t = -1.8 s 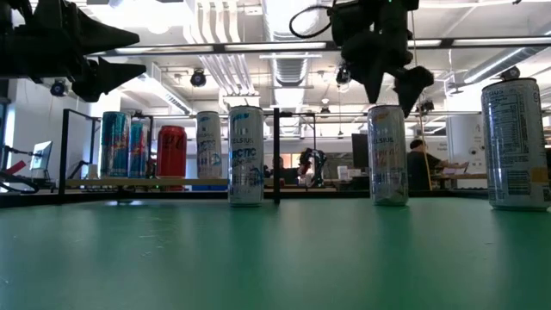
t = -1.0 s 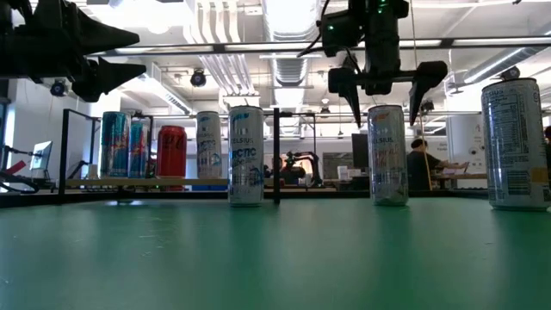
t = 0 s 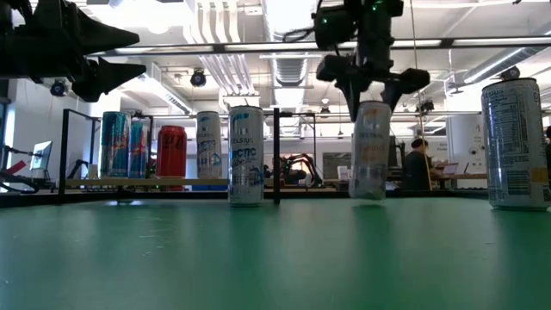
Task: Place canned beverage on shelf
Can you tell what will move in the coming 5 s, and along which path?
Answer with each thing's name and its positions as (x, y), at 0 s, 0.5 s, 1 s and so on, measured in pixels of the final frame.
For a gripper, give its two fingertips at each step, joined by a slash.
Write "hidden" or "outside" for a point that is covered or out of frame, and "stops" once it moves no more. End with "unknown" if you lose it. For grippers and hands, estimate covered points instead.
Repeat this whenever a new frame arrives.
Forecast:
white Celsius can with orange lettering: (370, 151) (358, 153) (347, 155) (335, 157) (334, 157) (333, 157) (325, 156) (317, 156) stops
robot's right gripper: (351, 118)/(375, 124) (338, 120)/(357, 125) (320, 130)/(341, 133) (315, 127)/(336, 131) (314, 127)/(336, 131) (313, 126)/(336, 130) (307, 125)/(330, 130) (298, 125)/(321, 131) (296, 126)/(319, 132) (296, 126)/(318, 132) (295, 119)/(317, 126)

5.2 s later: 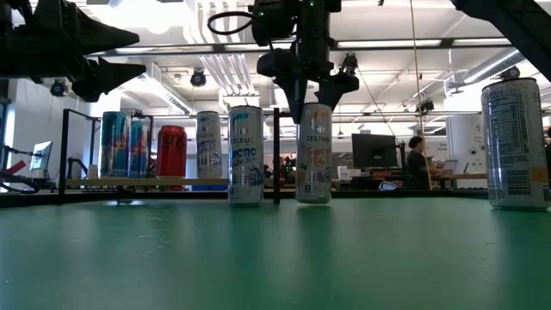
white Celsius can with orange lettering: (314, 153) (314, 153) (310, 152) (306, 151) (304, 151) (309, 151) (310, 151) (307, 154) (302, 157) stops
robot's right gripper: (296, 119)/(318, 125) (296, 118)/(317, 125) (295, 117)/(316, 124) (282, 113)/(303, 122) (290, 114)/(311, 122) (294, 115)/(314, 122) (294, 115)/(314, 123) (291, 115)/(316, 123) (292, 114)/(322, 124) (300, 98)/(340, 104) (294, 81)/(341, 85)

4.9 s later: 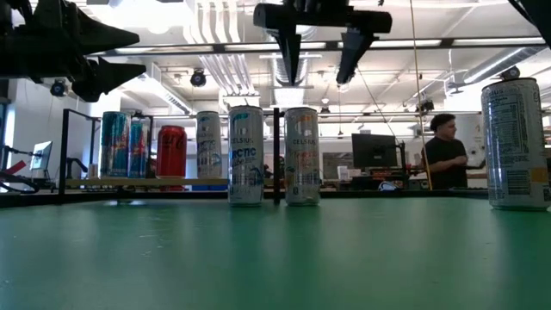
robot's right gripper: (294, 83)/(340, 87) (288, 82)/(338, 89) (289, 113)/(338, 118) (291, 130)/(340, 136) (289, 130)/(339, 138) (292, 141)/(344, 147) (287, 135)/(340, 143) (250, 106)/(304, 123) (229, 91)/(280, 109) (254, 106)/(312, 126) (340, 68)/(426, 65)

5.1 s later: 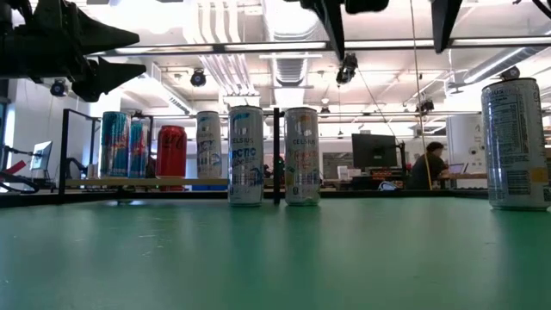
red Coca-Cola can: hidden hidden hidden hidden hidden hidden hidden hidden hidden (425, 121) (358, 130)
robot's right gripper: (346, 54)/(434, 51) outside outside outside outside outside outside outside outside (415, 100)/(480, 104) (325, 110)/(359, 124)

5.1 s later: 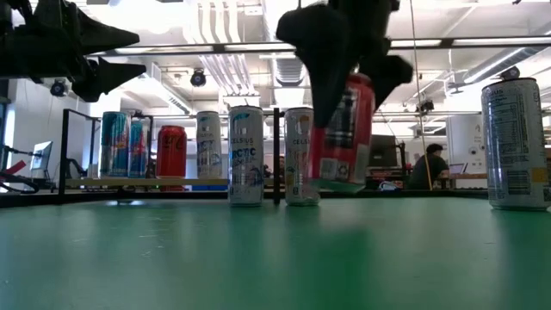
red Coca-Cola can: (342, 133) (309, 139) (279, 132) (269, 126) (280, 133) (285, 141) (281, 153) (277, 159) stops
robot's right gripper: (317, 114)/(348, 127) (289, 129)/(304, 137) (281, 115)/(266, 117) (271, 113)/(241, 110) (304, 120)/(253, 113) (303, 129)/(253, 120) (298, 149)/(252, 142) (292, 151)/(248, 145) (295, 141)/(243, 136) (233, 61)/(227, 68) (256, 28)/(303, 35)

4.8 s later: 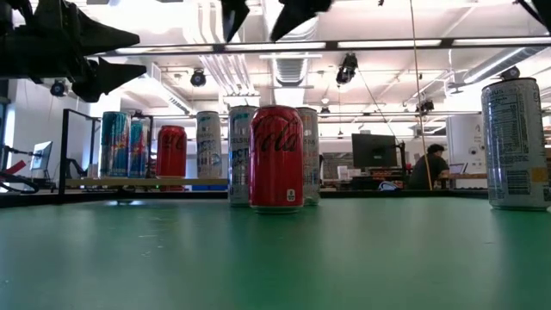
white Celsius can with yellow patch: (516, 145) (516, 145) (516, 145) (516, 145) (516, 145) (516, 145) (516, 145) (514, 144) (511, 144) (442, 113) (358, 87)
robot's right gripper: (233, 38)/(273, 43) (283, 52)/(334, 63) (320, 95)/(376, 101) (393, 78)/(446, 84) (459, 55)/(522, 64) (484, 76)/outside (479, 98)/outside (473, 115)/(544, 118) (485, 118)/(527, 120) (427, 77)/(452, 86) (343, 42)/(351, 59)

